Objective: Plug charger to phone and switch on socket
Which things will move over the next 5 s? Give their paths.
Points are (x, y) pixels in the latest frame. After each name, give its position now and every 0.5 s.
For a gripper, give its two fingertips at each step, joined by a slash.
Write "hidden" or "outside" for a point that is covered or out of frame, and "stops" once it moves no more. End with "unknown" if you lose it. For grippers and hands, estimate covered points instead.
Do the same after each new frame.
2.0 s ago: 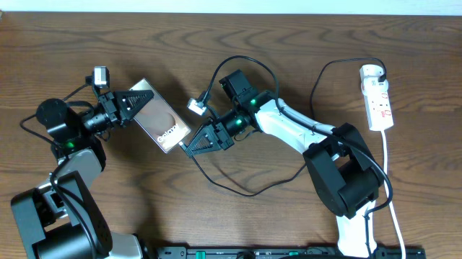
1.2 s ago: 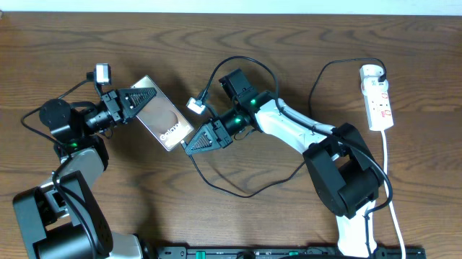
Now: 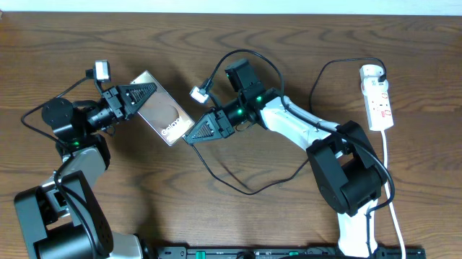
Galaxy smartphone: (162, 108) (160, 115) (136, 114) (151, 138) (148, 155) (150, 161) (157, 154) stops
black charger cable: (308, 160) (308, 161) (305, 150) (310, 158) (311, 158) stops
robot's left gripper: (156, 88)/(156, 88) (153, 95)/(153, 94) (127, 95)/(127, 95) (137, 124)/(137, 123) (133, 147)/(133, 146) (135, 154)/(136, 153) (134, 158)/(137, 140) (133, 161)/(136, 137) (117, 141)/(128, 119) (140, 108)/(165, 99) (145, 104)/(172, 97)
robot's right gripper: (187, 139)/(187, 139) (186, 139)/(185, 132) (208, 119)/(230, 117) (230, 114)/(258, 115) (232, 106)/(261, 107) (232, 107)/(261, 107) (232, 107)/(261, 108) (232, 107)/(261, 108) (232, 107)/(261, 108) (263, 75)/(295, 79) (392, 52)/(424, 67)

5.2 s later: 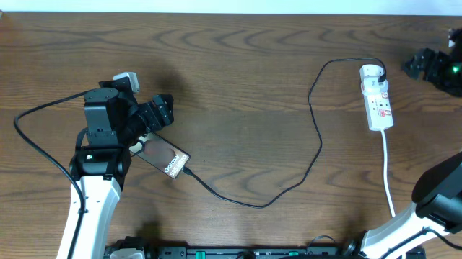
robot's right gripper: (404, 67)/(434, 79) (384, 80)/(411, 87) (357, 77)/(383, 83) (359, 78)/(384, 86) (361, 80)/(388, 89) (358, 81)/(385, 89) (357, 84)/(384, 93) stops

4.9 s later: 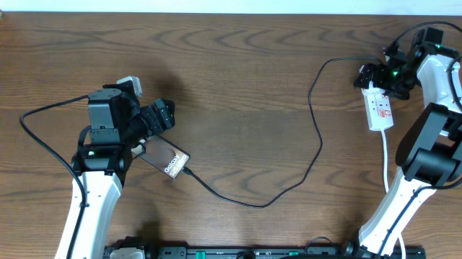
robot's left gripper: (146, 111)/(173, 103) (146, 111)/(173, 103) (146, 111)/(173, 103) (146, 111)/(173, 103) (146, 111)/(173, 103) (146, 111)/(173, 103) (139, 122)/(167, 114) (116, 130)/(149, 127) (118, 152)/(150, 147) stops
robot's right gripper: (355, 84)/(382, 93) (354, 85)/(382, 93) (355, 86)/(381, 94) (354, 79)/(382, 91) (406, 48)/(442, 71) stops

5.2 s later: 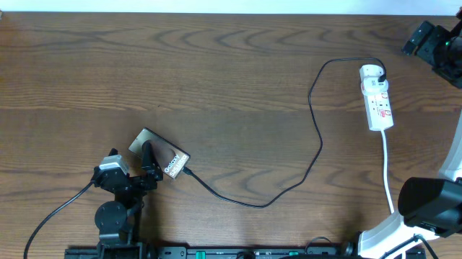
robot's right gripper: (409, 47)/(446, 71) (411, 49)/(448, 72) (373, 48)/(411, 63) (351, 119)/(385, 129) (341, 145)/(376, 151) (340, 146)/(379, 148) stops

